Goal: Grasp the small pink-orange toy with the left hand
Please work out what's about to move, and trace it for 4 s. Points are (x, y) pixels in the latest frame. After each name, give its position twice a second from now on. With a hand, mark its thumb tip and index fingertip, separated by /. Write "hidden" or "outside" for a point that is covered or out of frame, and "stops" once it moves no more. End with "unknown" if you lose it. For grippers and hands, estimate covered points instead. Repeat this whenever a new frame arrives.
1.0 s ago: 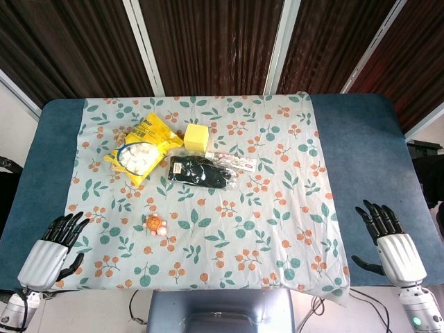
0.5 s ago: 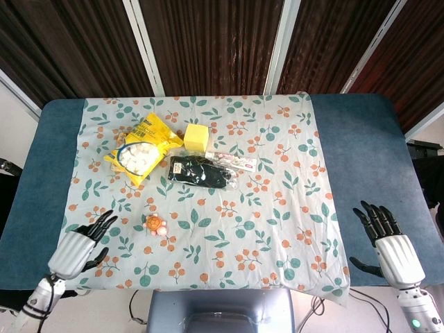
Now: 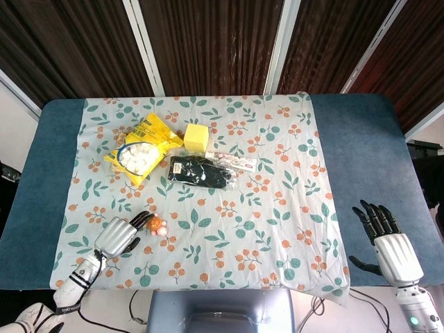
left robot hand: (139, 238)/(153, 215) (146, 235)/(159, 219) (153, 232)/(161, 219) (154, 230)/(164, 216) (155, 231)/(165, 217) (156, 229)/(162, 219) (156, 231)/(165, 216) (132, 247)/(144, 219) (98, 264)/(105, 231)

